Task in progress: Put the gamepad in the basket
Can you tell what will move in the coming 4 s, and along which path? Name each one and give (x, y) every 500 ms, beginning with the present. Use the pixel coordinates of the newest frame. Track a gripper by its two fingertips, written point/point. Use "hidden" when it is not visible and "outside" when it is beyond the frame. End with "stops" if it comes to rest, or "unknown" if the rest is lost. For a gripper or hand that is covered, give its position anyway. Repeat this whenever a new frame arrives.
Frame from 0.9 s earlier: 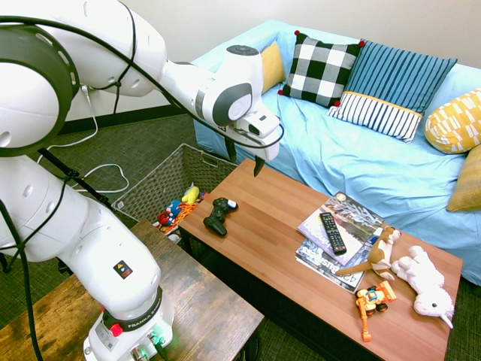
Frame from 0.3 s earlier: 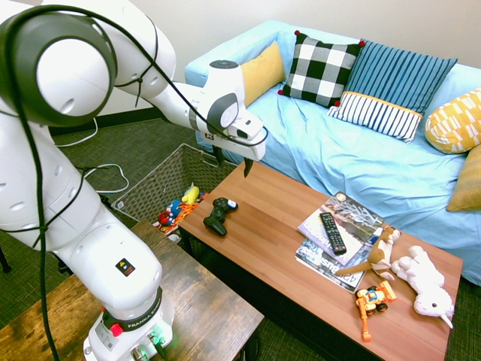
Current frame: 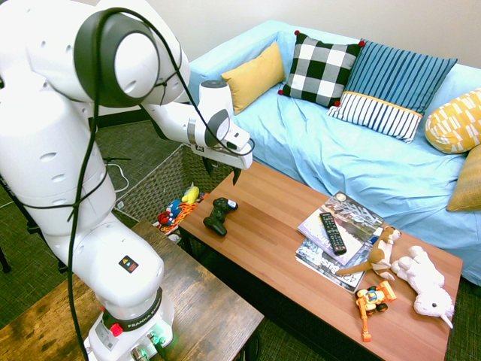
black gamepad: (219, 216) (219, 216) (219, 216) (219, 216) (218, 218) (219, 190) (192, 165) (183, 175) (181, 190)
robot gripper: (210, 177)/(234, 185) (208, 194)/(229, 204) (208, 211)/(227, 220) (209, 213)/(227, 222) (212, 216)/(222, 221) (212, 188)/(224, 192) (186, 167)/(197, 169) (177, 176)/(188, 178) (176, 190)/(185, 193)

